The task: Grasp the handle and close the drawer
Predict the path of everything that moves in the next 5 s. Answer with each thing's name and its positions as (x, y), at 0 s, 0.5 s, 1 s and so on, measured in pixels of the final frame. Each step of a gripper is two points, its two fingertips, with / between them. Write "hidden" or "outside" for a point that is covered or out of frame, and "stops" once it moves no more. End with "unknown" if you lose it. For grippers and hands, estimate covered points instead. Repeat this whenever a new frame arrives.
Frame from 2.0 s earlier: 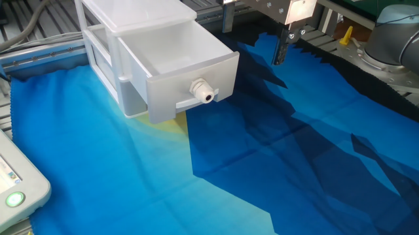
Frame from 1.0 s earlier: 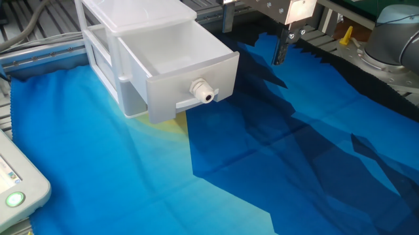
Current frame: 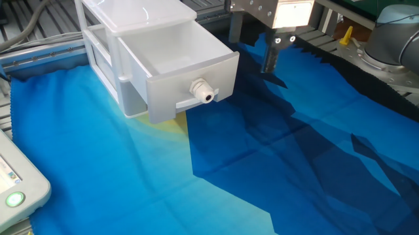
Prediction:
black two-finger gripper: (267, 72)/(233, 42) (260, 67)/(239, 48) (255, 61)/(245, 52) (253, 56)/(248, 54) (253, 56)/(248, 54) (254, 57)/(249, 55) (252, 51)/(247, 49) (251, 50)/(248, 47) (249, 52)/(248, 49) (248, 53)/(248, 50) (247, 55)/(247, 52)

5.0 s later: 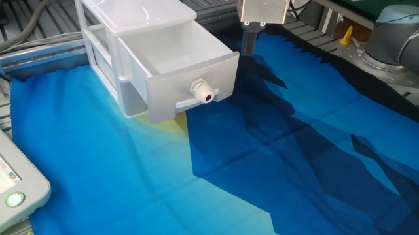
black two-finger gripper: (247, 55)/(247, 52) (243, 51)/(243, 48) (244, 46)/(244, 42) (238, 43)/(238, 40) (243, 45)/(243, 41) (244, 45)/(244, 42) (245, 46)/(245, 42) (243, 45)/(243, 42) (242, 45)/(242, 41) (242, 45)/(240, 42) (244, 42)/(238, 41)

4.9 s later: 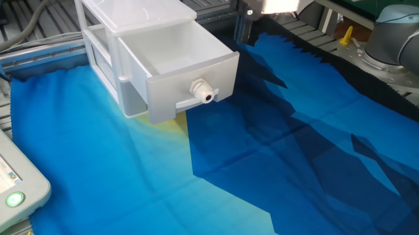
black two-finger gripper: (243, 42)/(237, 41) (251, 42)/(243, 42) (261, 39)/(254, 40) (253, 43)/(247, 43) (259, 43)/(252, 44) (261, 44)/(253, 45) (262, 46)/(254, 47) (261, 50)/(253, 49) (261, 48)/(254, 48) stops

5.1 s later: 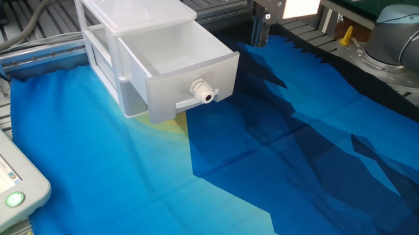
black two-finger gripper: (260, 46)/(254, 45) (260, 48)/(254, 46) (270, 51)/(265, 48) (263, 48)/(259, 46) (262, 42)/(260, 40) (263, 40)/(262, 37) (263, 37)/(263, 34) (264, 37)/(264, 34) (264, 36)/(264, 33) (260, 34)/(260, 32) (270, 33)/(269, 31)

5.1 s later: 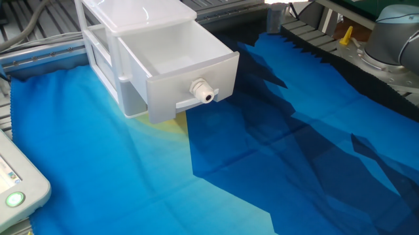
black two-finger gripper: (273, 33)/(272, 31) (264, 24)/(257, 24) (258, 18)/(250, 18) (259, 22)/(252, 20) (258, 28)/(252, 26) (259, 29)/(253, 28) (259, 30)/(253, 29) (248, 31)/(242, 30) (237, 32)/(231, 30) (244, 36)/(238, 35) (256, 39)/(249, 38)

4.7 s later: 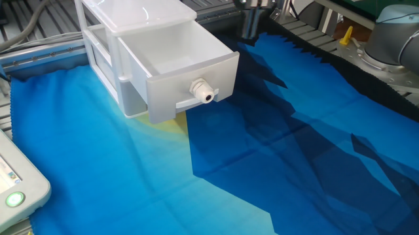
black two-finger gripper: (251, 39)/(244, 37) (260, 39)/(252, 38) (263, 34)/(255, 34) (242, 26)/(234, 27) (217, 39)/(208, 40) (199, 51)/(189, 52) (195, 61)/(185, 63) (204, 66)/(194, 67) (212, 65)/(202, 68) (218, 61)/(201, 67) (229, 74)/(203, 85)

